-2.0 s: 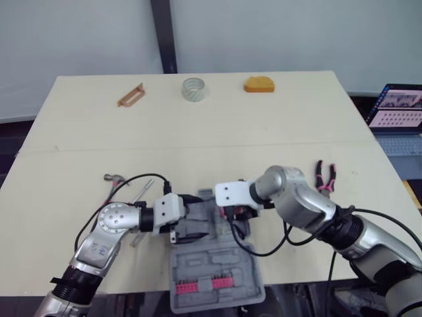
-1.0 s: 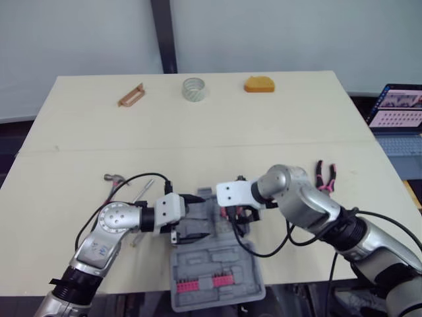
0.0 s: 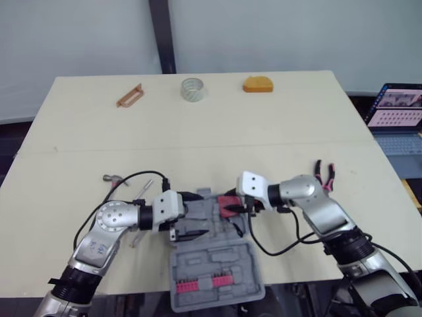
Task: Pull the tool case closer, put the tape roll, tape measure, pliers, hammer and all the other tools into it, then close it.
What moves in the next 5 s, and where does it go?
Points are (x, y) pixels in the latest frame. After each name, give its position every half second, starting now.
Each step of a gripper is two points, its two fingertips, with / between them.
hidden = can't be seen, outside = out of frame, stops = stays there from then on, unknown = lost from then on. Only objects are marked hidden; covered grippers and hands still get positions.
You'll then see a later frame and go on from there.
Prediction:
pink tape measure: (229, 205) (230, 206) (230, 206) (230, 207) (230, 208) (231, 209) (231, 210) (237, 213) stops
left gripper: (204, 198)/(210, 230) (204, 197)/(209, 230) (203, 197)/(209, 230) (202, 197)/(208, 229) (202, 196)/(208, 229) (203, 193)/(209, 226) (202, 193)/(208, 225) (179, 190)/(188, 221) (101, 204)/(120, 225) (44, 219)/(70, 232) (72, 204)/(93, 223)
right gripper: (223, 195)/(223, 207) (226, 195)/(225, 208) (228, 195)/(227, 208) (228, 196)/(226, 209) (228, 197)/(225, 209) (228, 197)/(226, 210) (228, 199)/(226, 211) (255, 192)/(252, 203) (323, 194)/(310, 206) (369, 197)/(349, 208) (365, 194)/(342, 201)

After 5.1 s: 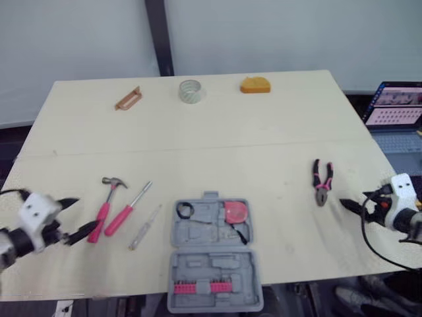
pink and black pliers: (322, 182) (327, 184) (326, 184) (324, 182) (314, 179) (265, 179) (212, 217) (206, 224) (204, 228) stops
left gripper: (80, 199)/(100, 221) (194, 175)/(201, 206) (226, 169)/(234, 202) (233, 167)/(241, 200) (225, 170)/(233, 203) (185, 189)/(190, 221) (155, 217)/(158, 252) (153, 216)/(158, 251) (152, 214)/(158, 249) stops
right gripper: (363, 193)/(339, 199) (332, 184)/(315, 187) (329, 189)/(309, 192) (327, 192)/(316, 194) (320, 190)/(312, 193) (282, 187)/(276, 195) (232, 213)/(231, 226) (225, 218)/(224, 230) (222, 220)/(221, 232) (221, 222)/(220, 234) (218, 215)/(218, 235)

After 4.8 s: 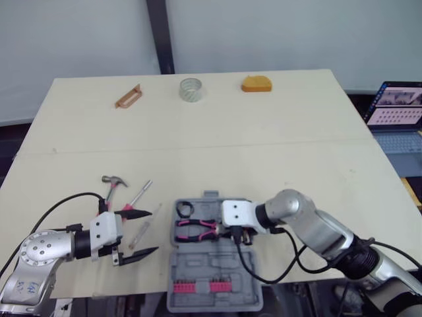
left gripper: (153, 213)/(160, 247) (155, 213)/(161, 246) (160, 211)/(166, 246) (160, 213)/(166, 247) (160, 214)/(166, 247) (161, 213)/(167, 247) (162, 213)/(168, 246) (155, 208)/(164, 239) (84, 214)/(104, 233) (30, 221)/(58, 232) (53, 224)/(76, 232)
right gripper: (220, 223)/(219, 235) (215, 203)/(216, 236) (196, 226)/(196, 231) (198, 230)/(198, 234) (198, 232)/(198, 236) (197, 233)/(197, 237) (196, 234)/(196, 238) (210, 214)/(209, 227) (280, 202)/(270, 217) (330, 201)/(314, 213) (321, 207)/(308, 215)

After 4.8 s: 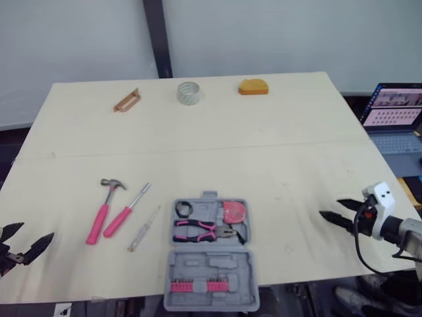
grey plastic tool case: (211, 254) (211, 254) (211, 254) (212, 255) (214, 249) (215, 237) (216, 227) (217, 223) stops
pink tape measure: (234, 212) (234, 212) (234, 212) (235, 212) (236, 207) (235, 198) (233, 189) (233, 186) stops
black tape roll: (183, 209) (183, 209) (183, 209) (184, 210) (186, 205) (186, 197) (185, 190) (186, 187) stops
pink and black pliers: (203, 231) (203, 231) (203, 231) (204, 232) (206, 226) (206, 216) (206, 208) (206, 205) stops
left gripper: (24, 223)/(54, 232) (95, 226)/(109, 232) (156, 232)/(156, 235) (169, 245)/(169, 247) (177, 241)/(177, 243) (181, 230)/(181, 232) (182, 222)/(182, 224) (183, 219)/(183, 221) stops
right gripper: (336, 201)/(319, 211) (299, 215)/(291, 222) (265, 230)/(265, 233) (254, 242)/(254, 244) (249, 240)/(249, 242) (247, 228)/(247, 230) (246, 217)/(246, 219) (246, 213)/(246, 215) stops

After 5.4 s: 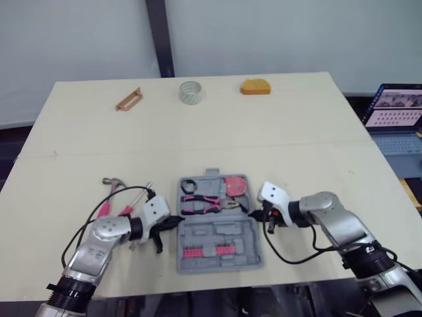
left gripper: (185, 218)/(185, 220) (182, 217)/(182, 219) (164, 211)/(167, 215) (92, 194)/(110, 206) (26, 204)/(57, 211) (34, 205)/(64, 214) (58, 195)/(86, 206) (76, 188)/(102, 201) (73, 194)/(98, 208) (84, 201)/(106, 217) (138, 211)/(155, 230)
right gripper: (249, 214)/(248, 216) (250, 214)/(249, 216) (264, 209)/(262, 213) (313, 185)/(304, 195) (340, 178)/(323, 189) (335, 174)/(318, 187) (324, 166)/(307, 179) (314, 161)/(298, 174) (314, 168)/(298, 181) (300, 176)/(287, 192) (246, 184)/(241, 213)

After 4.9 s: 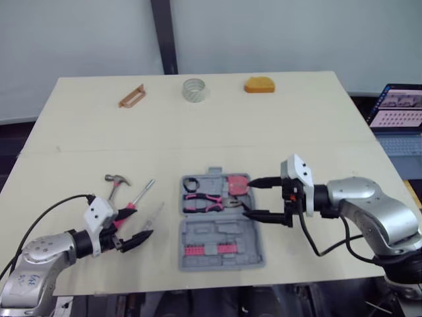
clear tester screwdriver: (147, 225) (148, 225) (148, 225) (149, 224) (150, 224) (150, 223) (155, 216) (179, 203) (192, 216) (198, 222) (212, 223)
left gripper: (137, 210)/(154, 230) (142, 214)/(162, 230) (142, 216)/(163, 231) (144, 217)/(165, 232) (146, 219)/(163, 230) (149, 221)/(156, 225) (152, 214)/(157, 219) (174, 200)/(177, 208) (187, 208)/(188, 216) (193, 212)/(194, 221) (206, 216)/(207, 224)
right gripper: (247, 184)/(242, 213) (243, 181)/(239, 211) (243, 181)/(239, 211) (242, 187)/(240, 220) (241, 192)/(241, 226) (240, 195)/(241, 230) (247, 194)/(249, 230) (259, 197)/(262, 232) (263, 200)/(266, 234) (265, 199)/(267, 232) (265, 197)/(267, 231)

